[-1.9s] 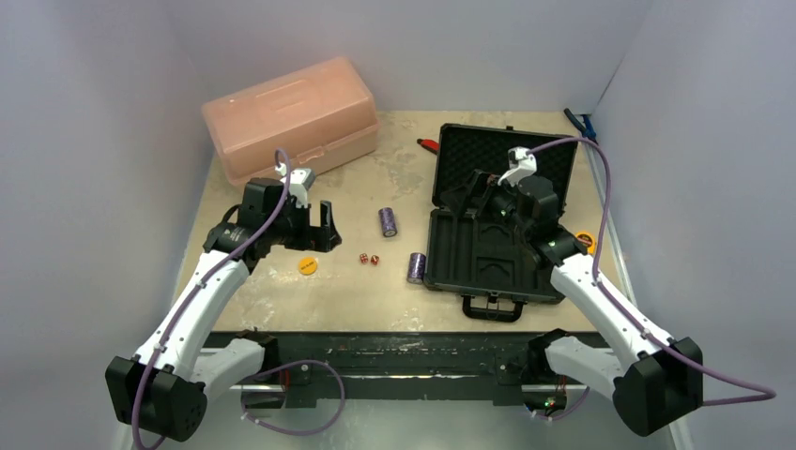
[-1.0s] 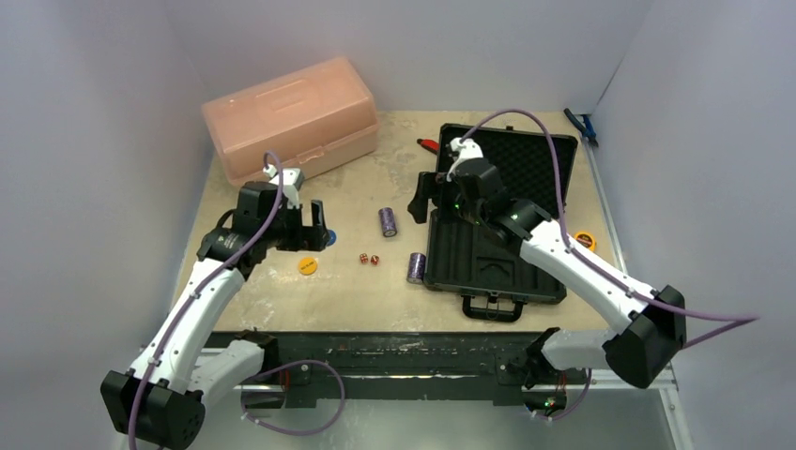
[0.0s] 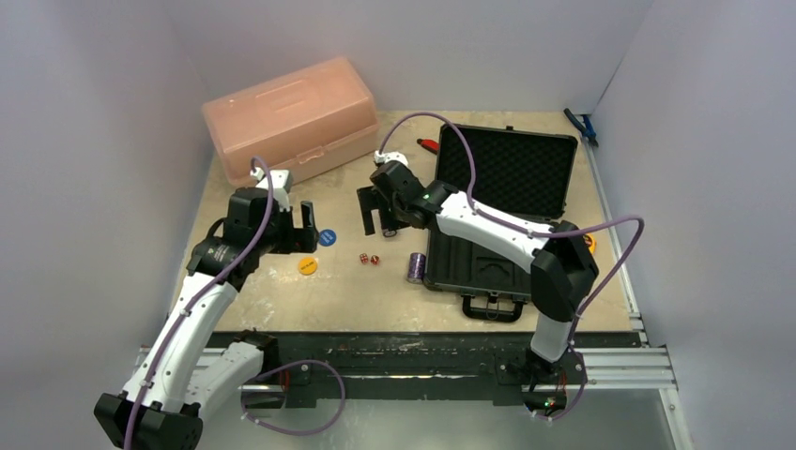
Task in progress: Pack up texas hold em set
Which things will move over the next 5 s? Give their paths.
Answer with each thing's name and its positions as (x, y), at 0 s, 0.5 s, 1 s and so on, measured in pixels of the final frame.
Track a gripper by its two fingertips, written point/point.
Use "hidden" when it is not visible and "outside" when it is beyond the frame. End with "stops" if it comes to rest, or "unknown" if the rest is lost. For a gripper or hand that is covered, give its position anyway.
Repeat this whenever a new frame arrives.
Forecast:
robot's right gripper: (367, 225)/(401, 217) (362, 226)/(394, 218) (363, 226)/(392, 219) (368, 231)/(394, 224) (370, 232)/(393, 226) (373, 231)/(389, 227) (372, 232)/(391, 227) (372, 229)/(395, 226) (376, 221)/(387, 220) (378, 232)/(390, 231) (382, 235)/(394, 233)

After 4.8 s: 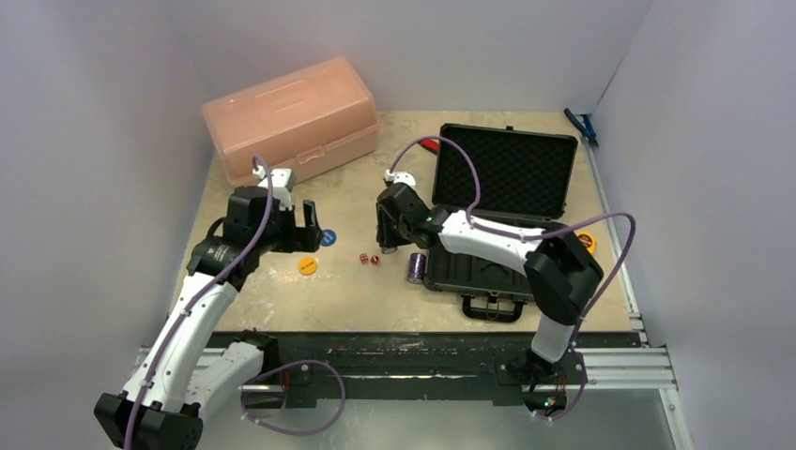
purple poker chip stack: (388, 237) (394, 232) (400, 227) (402, 224) (398, 224) stops
robot's left gripper: (290, 233)/(323, 235) (323, 226)/(348, 231) (347, 220)/(365, 224) (367, 220)/(383, 225) (376, 209)/(389, 212) (385, 211)/(397, 213) (391, 212)/(402, 212) (393, 212)/(402, 212) (393, 211)/(402, 211) (388, 213)/(397, 213) (388, 223)/(399, 222)
robot's right gripper: (380, 236)/(392, 234) (383, 225)/(395, 224) (394, 225)/(406, 223) (398, 220)/(409, 218) (392, 224)/(402, 221) (391, 224)/(401, 220) (390, 224)/(401, 220) (390, 224)/(400, 220) (388, 225)/(401, 220) (384, 229)/(410, 219) (407, 219)/(437, 214)

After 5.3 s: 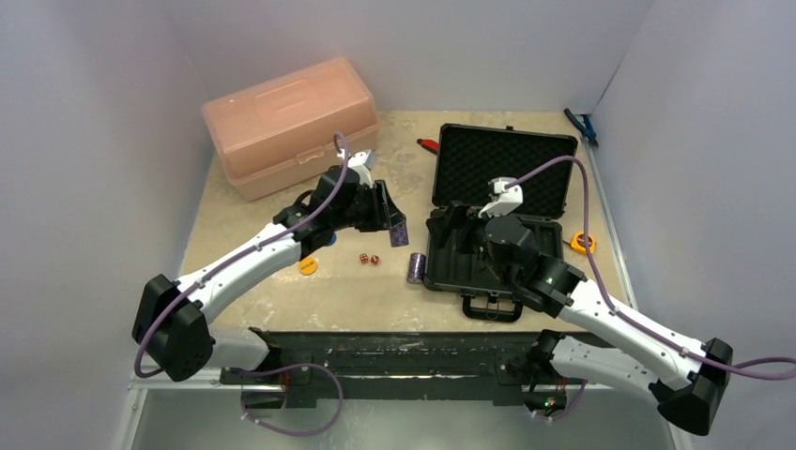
purple poker chip stack: (398, 230) (413, 220) (421, 215) (431, 216) (441, 223) stops
robot's left gripper: (393, 219)/(404, 218) (408, 209)/(419, 207) (416, 202)/(427, 201) (427, 206)/(439, 205) (438, 213)/(449, 213) (440, 218)/(451, 219) (440, 219)/(451, 220) (430, 218)/(455, 221) (392, 199)/(421, 205) (313, 199)/(352, 204) (295, 206)/(335, 217)
robot's right gripper: (429, 219)/(463, 219) (456, 220)/(489, 231) (458, 223)/(492, 235) (469, 227)/(503, 242) (487, 228)/(520, 248) (485, 231)/(518, 250) (483, 232)/(517, 251) (482, 232)/(516, 251) (464, 231)/(500, 242) (444, 235)/(479, 238) (424, 245)/(456, 242)

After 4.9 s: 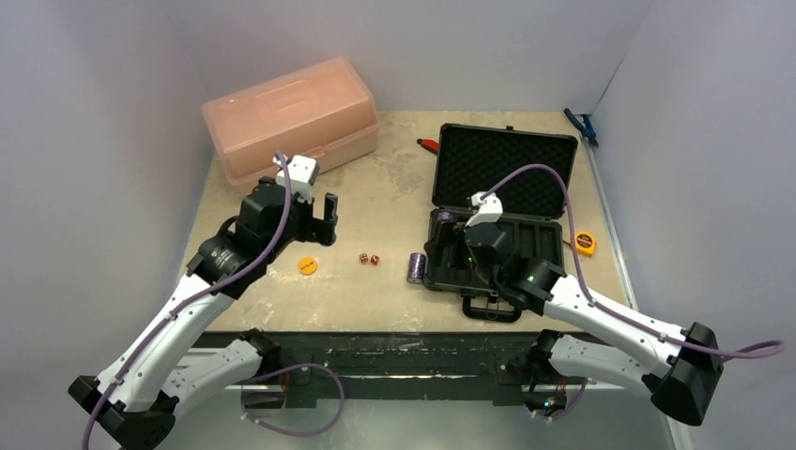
robot's left gripper: (297, 206)/(336, 217) (290, 205)/(331, 217) (290, 205)/(330, 217) (292, 205)/(331, 217) (294, 206)/(333, 218) (296, 206)/(334, 219) (300, 210)/(337, 223) (313, 227)/(349, 236) (324, 243)/(355, 247) (328, 249)/(356, 251) (310, 243)/(339, 239)
robot's right gripper: (426, 244)/(458, 242) (416, 256)/(442, 251) (426, 261)/(440, 260) (438, 244)/(449, 245) (443, 237)/(453, 238) (444, 233)/(454, 233) (441, 220)/(468, 222) (446, 225)/(480, 227) (447, 228)/(481, 229) stops

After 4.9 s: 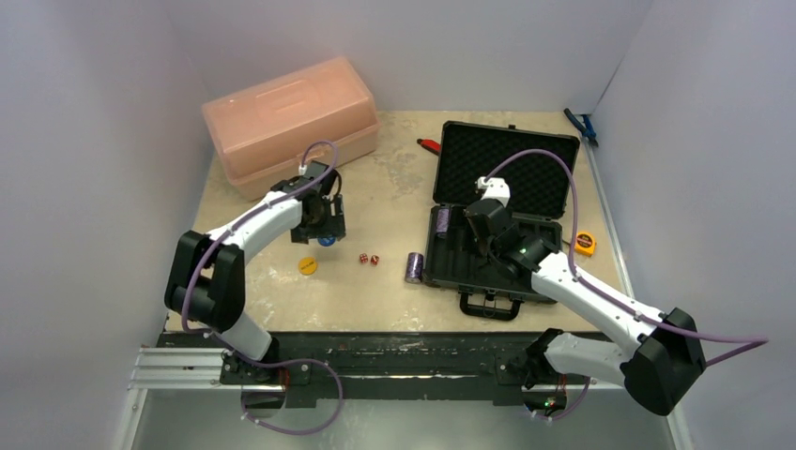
robot's left gripper: (311, 242)/(339, 239) (312, 245)/(343, 238) (317, 237)/(337, 232) (321, 240)/(337, 235) (297, 209)/(322, 202) (241, 224)/(276, 218) (212, 230)/(256, 217) (202, 233)/(247, 218) stops
robot's right gripper: (447, 232)/(480, 233) (446, 234)/(479, 236) (445, 235)/(478, 236) (445, 236)/(477, 237) (410, 229)/(438, 223) (338, 224)/(367, 215) (318, 233)/(348, 222) (313, 235)/(342, 224) (313, 239)/(338, 229) (314, 242)/(333, 233) (315, 241)/(330, 234)

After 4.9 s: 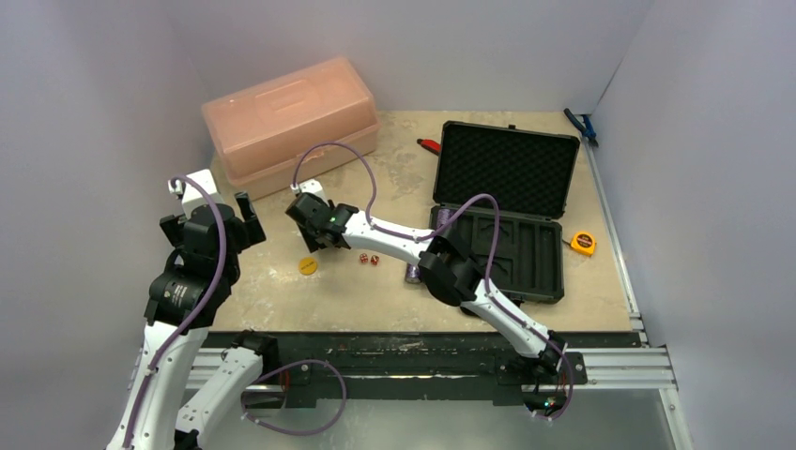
robot's right gripper: (314, 242)/(330, 234) (317, 242)/(332, 235) (330, 255)/(345, 248) (339, 261)/(353, 253) (338, 249)/(354, 242) (353, 238)/(370, 231) (381, 229)/(398, 223) (421, 218)/(439, 215) (454, 214)/(471, 214) (473, 213)/(490, 216) (480, 214)/(497, 217)

